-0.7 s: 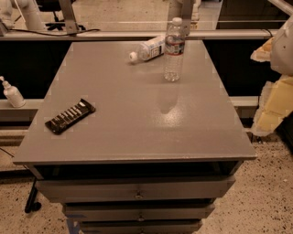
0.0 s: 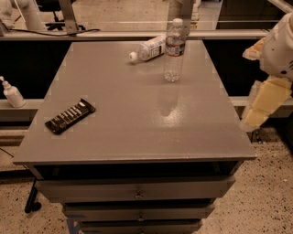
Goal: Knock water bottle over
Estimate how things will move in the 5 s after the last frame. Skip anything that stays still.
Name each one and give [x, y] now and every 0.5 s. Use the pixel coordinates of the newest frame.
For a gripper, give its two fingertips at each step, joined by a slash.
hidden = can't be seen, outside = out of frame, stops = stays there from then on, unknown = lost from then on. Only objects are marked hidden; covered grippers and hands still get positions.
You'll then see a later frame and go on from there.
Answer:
clear water bottle with red-striped label: [174, 51] [174, 51] [174, 51] [174, 51] [174, 51] [174, 51] [174, 51] [172, 48] [162, 44] [153, 46] [154, 56]
robot gripper with yellow fingers: [245, 128]/[244, 55] [224, 109]/[231, 47] [202, 91]/[218, 40] [191, 81]/[204, 42] [180, 71]/[189, 44] [171, 64]/[178, 46] [167, 62]/[173, 48] [163, 58]/[169, 47] [157, 56]/[159, 44] [154, 60]/[149, 46] [158, 68]/[152, 53]

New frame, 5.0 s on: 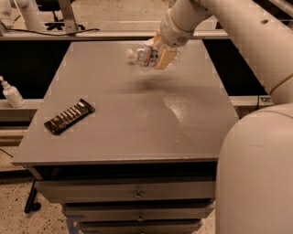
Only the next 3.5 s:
clear water bottle with red-striped label: [154, 56] [157, 61] [159, 63] [159, 63] [160, 63] [162, 63] [164, 62] [166, 62]
robot gripper with yellow fingers: [158, 68]/[152, 53] [163, 71]/[156, 55] [164, 72]/[158, 56] [165, 72]/[158, 57] [165, 73]/[159, 57] [175, 77]/[162, 53] [184, 82]/[166, 49] [190, 85]/[168, 46]

